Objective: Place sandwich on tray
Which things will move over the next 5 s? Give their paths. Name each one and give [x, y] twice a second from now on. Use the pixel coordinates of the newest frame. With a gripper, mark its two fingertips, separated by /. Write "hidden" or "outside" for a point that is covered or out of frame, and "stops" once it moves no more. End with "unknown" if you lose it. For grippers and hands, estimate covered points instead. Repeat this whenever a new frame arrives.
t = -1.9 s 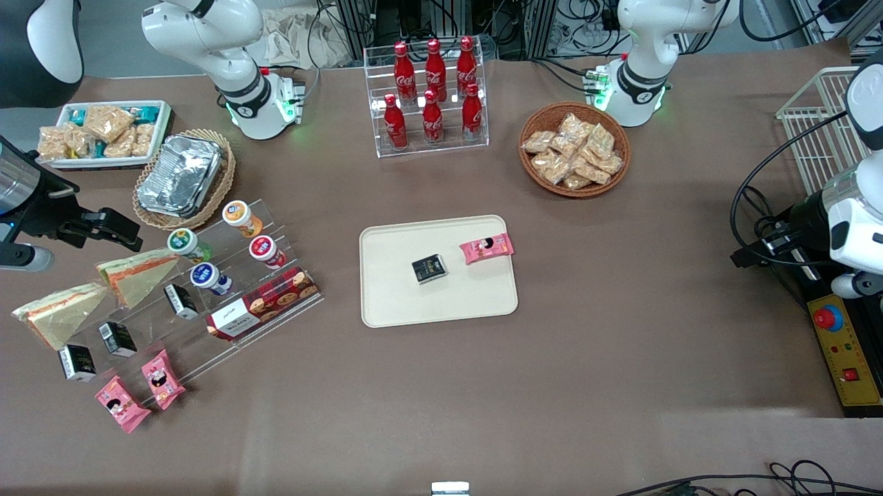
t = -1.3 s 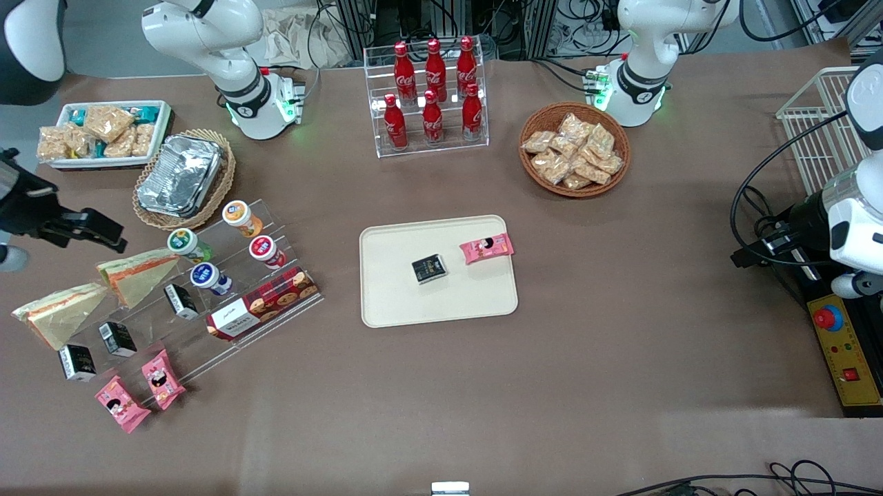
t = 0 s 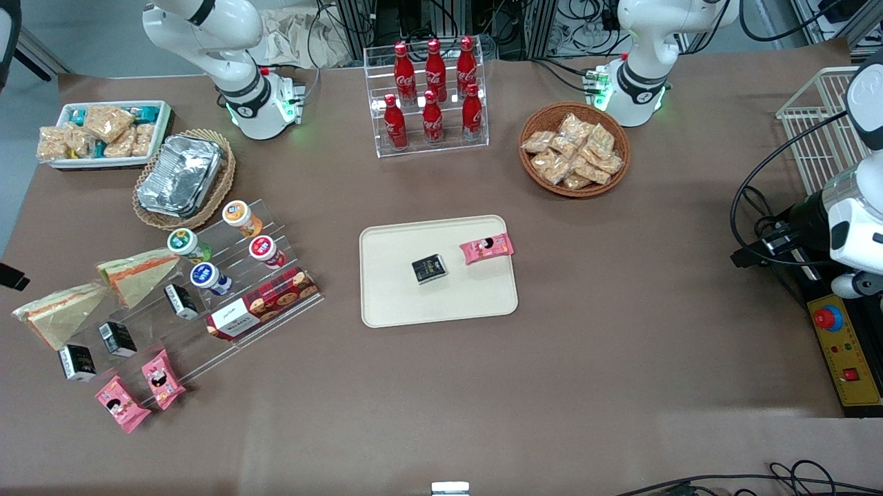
wrapped triangular sandwich: [61, 314] [61, 314] [61, 314] [61, 314] [61, 314] [60, 313] [52, 308] [55, 282] [100, 260] [203, 252] [305, 262]
gripper: outside/[25, 285] outside/[18, 309] [12, 307]/[44, 328] [25, 302]/[55, 323] [37, 304]/[67, 324] [47, 310]/[63, 321] [42, 309]/[56, 317] [26, 289]/[34, 293] [79, 260]/[86, 267] [200, 252]/[206, 261] [298, 267]/[301, 278]

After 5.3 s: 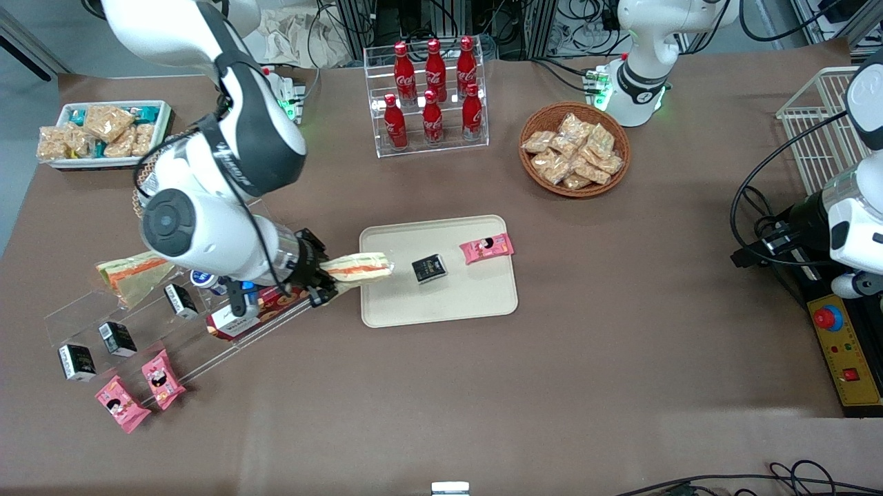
wrapped triangular sandwich: [350, 270] [402, 273] [427, 276] [429, 287] [429, 293] stops
gripper: [335, 271]/[338, 282] [383, 276]/[386, 286] [414, 277]/[417, 286] [414, 285]/[417, 294] [419, 289]/[421, 297] [417, 284]/[424, 310] [418, 285]/[426, 320] [390, 271]/[406, 307] [306, 252]/[337, 278] [235, 248]/[274, 260] [157, 234]/[200, 236]

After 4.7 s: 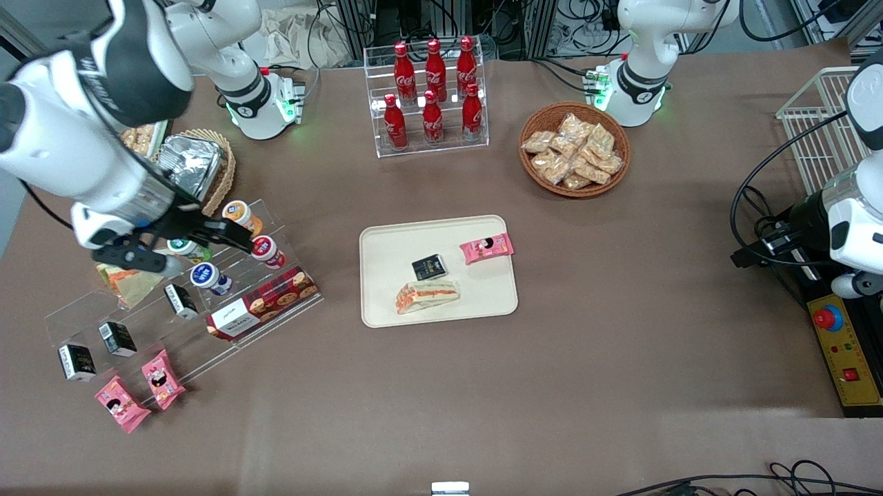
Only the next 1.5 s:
gripper: [210, 243]/[250, 249] [120, 228]/[168, 230] [77, 246]/[131, 246] [62, 251]/[115, 253]

